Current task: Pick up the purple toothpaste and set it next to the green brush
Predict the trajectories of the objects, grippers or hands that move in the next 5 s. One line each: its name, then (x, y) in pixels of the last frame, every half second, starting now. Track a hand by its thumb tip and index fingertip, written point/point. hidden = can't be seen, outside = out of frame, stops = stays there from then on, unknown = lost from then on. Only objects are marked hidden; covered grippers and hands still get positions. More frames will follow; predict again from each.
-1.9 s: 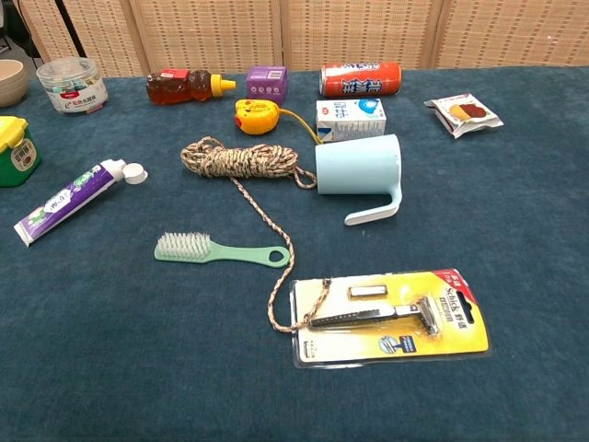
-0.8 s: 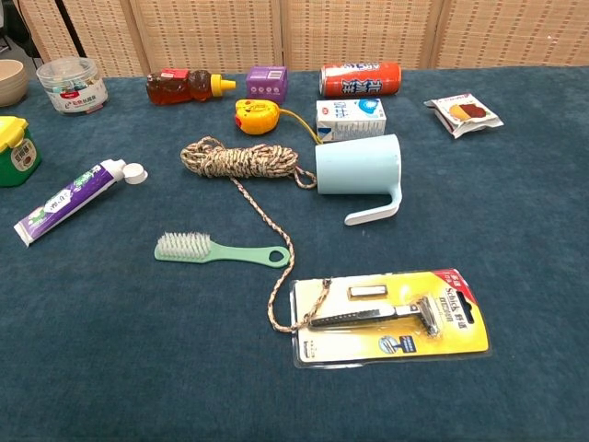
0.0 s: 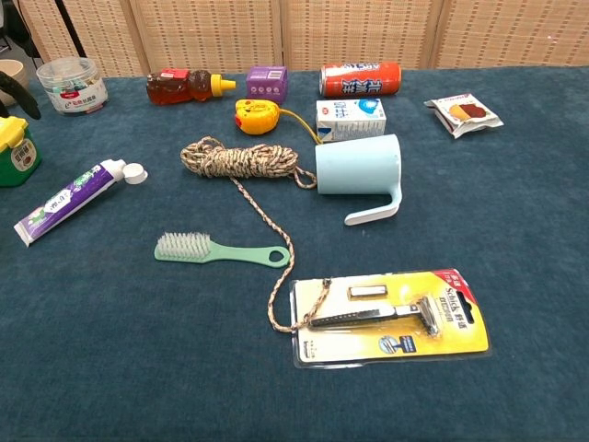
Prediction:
purple toothpaste tube: (75, 197) (75, 197) (76, 197) (79, 198) (90, 207) (98, 224) (114, 246) (115, 248) (115, 248) (115, 246) (112, 227)
left robot hand: (0, 158)/(39, 117) (48, 189)/(83, 149) (53, 199)/(82, 165) (64, 203)/(90, 173) (76, 210)/(103, 178) (82, 217)/(116, 181) (87, 219)/(126, 176) (79, 222)/(121, 159) (106, 243)/(142, 169) (121, 255)/(156, 178) (107, 237)/(136, 165)

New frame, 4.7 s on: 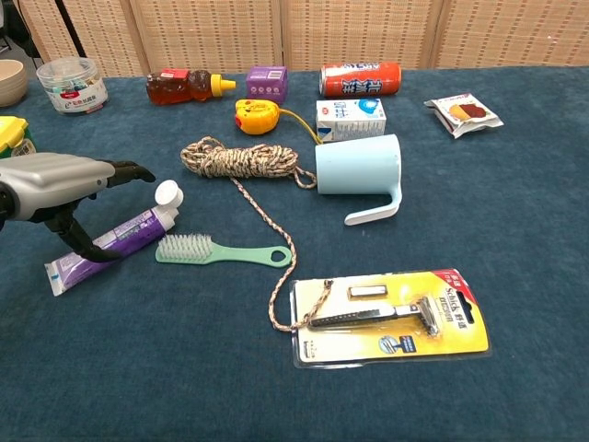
purple toothpaste tube: (114, 244) (110, 215) (110, 215) (110, 215) (110, 215) (110, 215) (109, 216) (101, 223) (82, 197) (61, 147) (82, 118)
left robot hand: (121, 255)/(154, 180) (98, 225)/(124, 155) (98, 225)/(129, 175) (108, 226)/(142, 188) (126, 227)/(157, 189) (133, 227)/(160, 191) (129, 231)/(153, 195) (127, 230)/(148, 200) (114, 201)/(132, 174) (96, 154)/(116, 127) (116, 129)/(142, 102)

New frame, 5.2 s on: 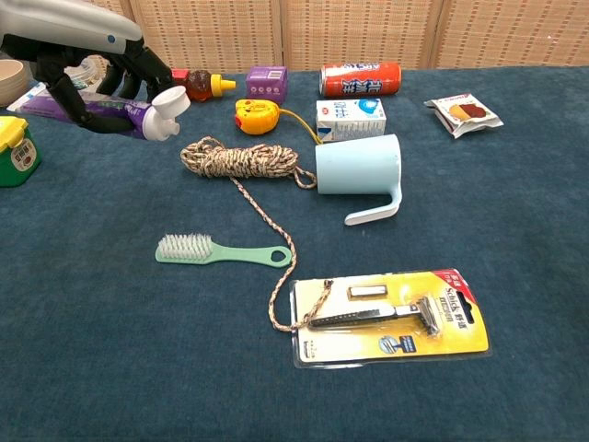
purple toothpaste tube: (101, 111) (136, 80) (175, 67) (213, 73) (236, 75) (244, 77) (246, 78) (246, 72) (252, 67) (234, 74) (204, 66)
left robot hand: (133, 125)/(163, 99) (167, 94)/(197, 70) (206, 81)/(236, 57) (244, 89)/(274, 69) (267, 92)/(296, 72) (275, 92)/(305, 73) (277, 92)/(307, 73) (276, 84)/(305, 65) (285, 78)/(313, 57) (264, 83)/(290, 62) (234, 76)/(259, 55)
right robot hand: outside (526, 153)/(478, 64) (467, 144)/(424, 58) (427, 136)/(383, 43) (400, 138)/(357, 45) (387, 146)/(345, 56) (382, 156)/(340, 68) (380, 162)/(339, 76) (369, 166)/(335, 96) (394, 157)/(352, 64) (418, 128)/(395, 11)

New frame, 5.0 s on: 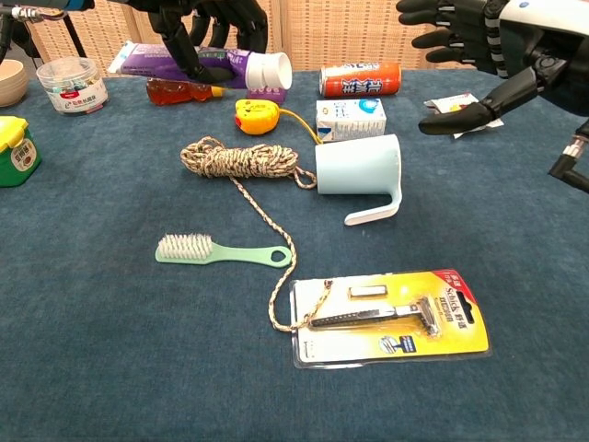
purple toothpaste tube: (202, 65) (192, 54) (203, 53) (225, 56) (251, 55) (275, 54) (285, 58) (290, 61) (297, 66) (305, 70) (314, 72)
left robot hand: (232, 75)/(257, 54) (222, 63)/(247, 41) (234, 62)/(258, 40) (256, 66)/(281, 43) (285, 65)/(308, 42) (311, 64)/(331, 39) (321, 67)/(340, 42) (326, 71)/(343, 46) (332, 75)/(349, 50) (339, 78)/(354, 53) (349, 80)/(362, 54)
right robot hand: (420, 126)/(398, 7) (439, 43)/(414, 8) (548, 38)/(440, 1) (556, 33)/(452, 0) (523, 22)/(443, 0) (495, 29)/(435, 0) (470, 28)/(422, 0) (443, 15)/(405, 0) (435, 9)/(404, 0) (430, 8)/(402, 0) (427, 7)/(399, 0)

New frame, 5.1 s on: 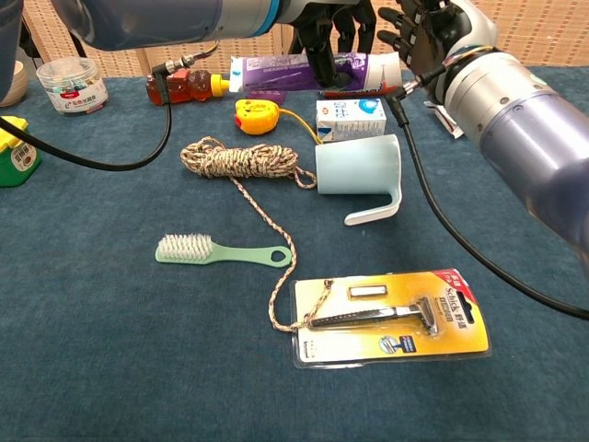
purple toothpaste tube: (316, 73) (323, 74) (324, 75) (326, 75) (328, 74) (332, 74) (334, 73) (336, 72) (317, 61) (265, 92) (218, 150)
left robot hand: (351, 80)/(364, 54) (357, 81)/(370, 56) (359, 82)/(371, 58) (362, 81)/(373, 57) (364, 79)/(375, 54) (368, 78)/(379, 53) (370, 77)/(381, 52) (373, 76)/(383, 50) (352, 64)/(365, 39) (303, 97)/(318, 74) (255, 157)/(271, 136)
right robot hand: (427, 7)/(399, 0) (427, 8)/(397, 0) (431, 10)/(398, 0) (432, 11)/(398, 0) (435, 9)/(398, 0) (444, 7)/(400, 0) (448, 7)/(401, 0) (452, 7)/(404, 0) (467, 9)/(420, 0) (504, 7)/(451, 0) (522, 2)/(468, 0)

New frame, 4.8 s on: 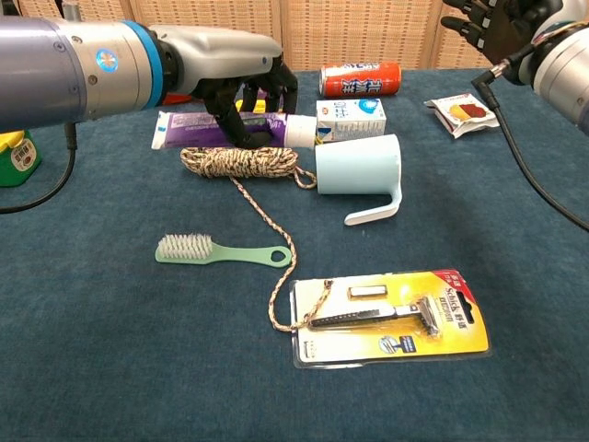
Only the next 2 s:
purple toothpaste tube: (235, 130) (194, 180) (200, 217) stops
left robot hand: (271, 137)/(288, 114) (229, 188)/(245, 168) (191, 171)/(254, 128) (74, 107)/(136, 82) outside
right robot hand: (517, 4)/(462, 0) (529, 0)/(476, 0) (543, 0)/(493, 0) (505, 41)/(522, 0) (537, 85)/(567, 11)

